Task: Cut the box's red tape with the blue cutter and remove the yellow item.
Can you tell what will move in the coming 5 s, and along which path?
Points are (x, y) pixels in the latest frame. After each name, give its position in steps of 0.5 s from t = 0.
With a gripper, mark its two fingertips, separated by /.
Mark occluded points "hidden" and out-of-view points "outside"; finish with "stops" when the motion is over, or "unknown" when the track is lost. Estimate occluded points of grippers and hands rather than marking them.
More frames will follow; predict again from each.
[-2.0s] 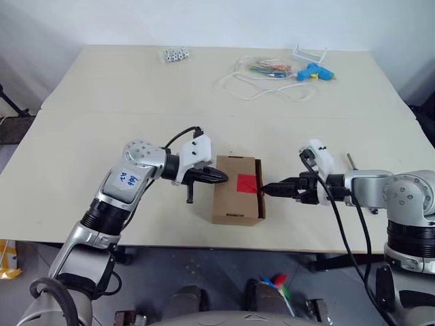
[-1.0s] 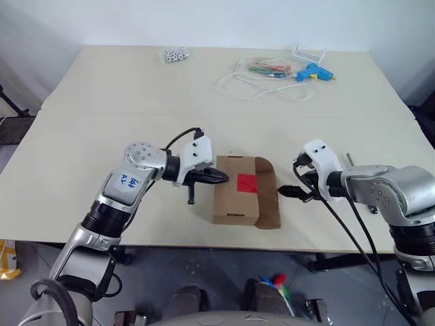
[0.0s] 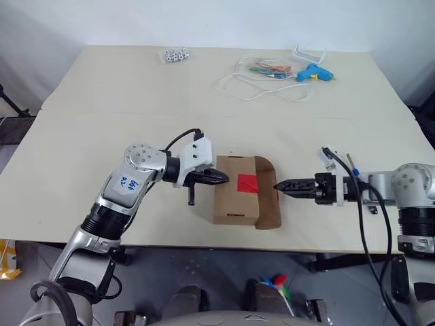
cardboard box with red tape: (246, 192) (245, 191) (245, 191) (259, 189) (290, 184) (322, 179) (322, 184) stops
left gripper: (229, 179)/(228, 181) (228, 179)/(227, 181) (227, 179)/(226, 181) (239, 179)/(238, 182) (262, 181)/(261, 183) (285, 182)/(284, 185) (279, 182)/(278, 185) (277, 186)/(276, 189) (272, 190)/(270, 193) (287, 175)/(286, 178) (311, 183)/(310, 186)
right gripper: (273, 186)/(274, 188) (267, 190)/(268, 192) (261, 195)/(262, 197) (273, 192)/(274, 194) (303, 181)/(304, 183) (332, 170)/(334, 173) (335, 174)/(336, 176) (329, 178)/(331, 180) (329, 180)/(330, 182) (329, 178)/(330, 180) (330, 175)/(331, 177)

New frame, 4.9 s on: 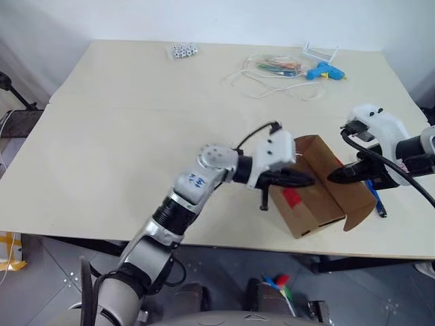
cardboard box with red tape: (319, 187) (326, 183) (312, 189) (298, 193) (285, 195) (284, 197) (286, 198) (288, 198) (292, 199) (292, 201) (283, 197)
yellow plush toy: hidden hidden (271, 198) (263, 200) (249, 203) (248, 205) (249, 206) (256, 200) (268, 195) (274, 194) (264, 191)
left gripper: (315, 179)/(314, 183) (297, 197)/(296, 200) (265, 201)/(264, 204) (209, 196)/(211, 206) (138, 184)/(146, 206) (189, 178)/(191, 207) (252, 184)/(248, 210) (266, 192)/(262, 203) (246, 169)/(245, 174) (243, 150)/(246, 160) (258, 175)/(263, 190)
right gripper: (327, 177)/(328, 179) (343, 168)/(344, 170) (340, 177)/(341, 179) (359, 166)/(353, 177) (393, 143)/(375, 167) (355, 172)/(349, 215) (326, 188)/(322, 235) (313, 191)/(306, 237) (307, 187)/(299, 231) (305, 186)/(298, 227) (316, 194)/(303, 234)

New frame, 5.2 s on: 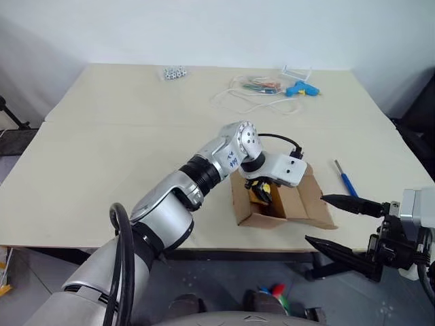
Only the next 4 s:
cardboard box with red tape: (279, 195) (275, 185) (271, 175) (262, 158) (250, 122) (233, 133) (242, 149) (250, 166) (243, 166)
yellow plush toy: (260, 190) (247, 185) (235, 179) (227, 170) (220, 147) (197, 154) (158, 153) (120, 151) (116, 168)
left gripper: (264, 185)/(271, 202) (249, 177)/(254, 195) (233, 170)/(237, 188) (223, 161)/(227, 176) (215, 141)/(217, 148) (192, 148)/(195, 151) (152, 148)/(155, 152) (111, 149)/(116, 152) (81, 162)/(108, 173)
right gripper: (320, 197)/(304, 236) (318, 195)/(303, 234) (316, 192)/(302, 231) (310, 188)/(298, 226) (307, 181)/(294, 219) (302, 175)/(290, 211) (289, 168)/(279, 208) (277, 162)/(268, 205) (268, 166)/(264, 205)

